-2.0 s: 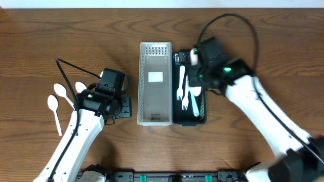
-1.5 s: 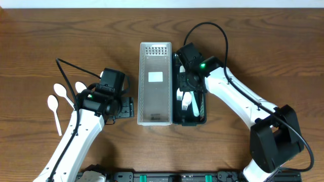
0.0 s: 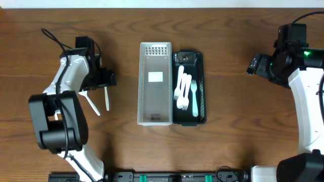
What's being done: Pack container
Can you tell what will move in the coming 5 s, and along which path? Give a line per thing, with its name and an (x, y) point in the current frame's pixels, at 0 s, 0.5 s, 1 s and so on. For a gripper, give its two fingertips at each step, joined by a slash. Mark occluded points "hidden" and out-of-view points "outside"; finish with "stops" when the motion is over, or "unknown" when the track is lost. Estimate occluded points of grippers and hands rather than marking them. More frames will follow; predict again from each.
white plastic spoon: (105, 90) (105, 90) (105, 90) (103, 91) (107, 82) (147, 83) (148, 90) (150, 96) stops
robot's left gripper: (90, 87)/(112, 84) (93, 92)/(114, 88) (98, 92)/(110, 90) (103, 91)/(104, 91) (108, 79)/(109, 79) (148, 77)/(148, 77) (148, 90)/(159, 92) (79, 72)/(101, 66) (66, 86)/(84, 75) (81, 98)/(98, 89) (83, 103)/(99, 94)

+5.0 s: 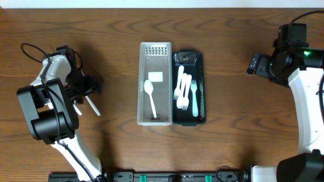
white plastic spoon: (88, 98) (88, 98) (90, 99) (113, 83) (153, 92) (162, 96) (163, 98) stops
robot's left gripper: (83, 103)/(99, 94) (89, 102)/(93, 99) (91, 102)/(92, 101) (114, 82)/(115, 82) (161, 91)/(161, 91) (153, 95)/(161, 96) (71, 80)/(88, 73) (54, 94)/(69, 83) (64, 104)/(77, 94) (67, 103)/(77, 95) (72, 100)/(74, 98)

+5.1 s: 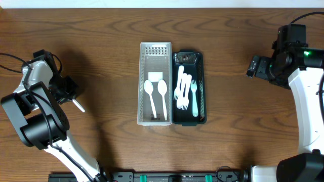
white plastic spoon: (70, 96) (76, 96) (129, 82) (151, 94) (154, 99) (152, 102) stops
robot's left gripper: (72, 100)/(73, 99) (76, 101)/(76, 101) (129, 79)/(129, 79) (158, 92)/(159, 92) (126, 89)/(137, 89) (31, 103)/(45, 91) (46, 115)/(60, 104) (53, 117)/(66, 107) (53, 117)/(67, 107) (55, 115)/(68, 105) (57, 114)/(67, 106)

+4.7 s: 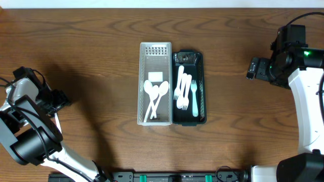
white plastic spoon: (55, 114) (60, 112) (62, 111) (78, 97) (110, 98) (142, 99) (161, 100) stops
robot's left gripper: (55, 115)/(69, 105) (59, 112)/(65, 108) (62, 110)/(62, 110) (77, 95)/(78, 95) (139, 78)/(139, 78) (157, 91)/(158, 91) (140, 78)/(158, 83) (81, 41)/(108, 38) (67, 53)/(98, 49) (74, 94)/(104, 91) (80, 113)/(108, 111)
robot's right gripper: (251, 72)/(278, 80) (251, 72)/(278, 80) (251, 72)/(278, 80) (251, 71)/(278, 79) (251, 70)/(278, 77) (251, 70)/(278, 77) (249, 56)/(276, 63) (237, 25)/(265, 25) (246, 54)/(277, 55) (242, 108)/(272, 108) (241, 125)/(270, 124)

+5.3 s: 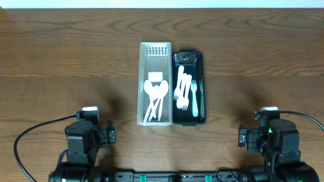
robot's left gripper: (81, 122)/(109, 121) (81, 123)/(109, 122) (82, 123)/(109, 122) (82, 123)/(109, 122) (82, 123)/(109, 122) (78, 119)/(106, 117) (78, 105)/(105, 101) (88, 102)/(116, 104) stops
robot's right gripper: (241, 125)/(270, 124) (241, 120)/(270, 118) (232, 103)/(260, 100) stops

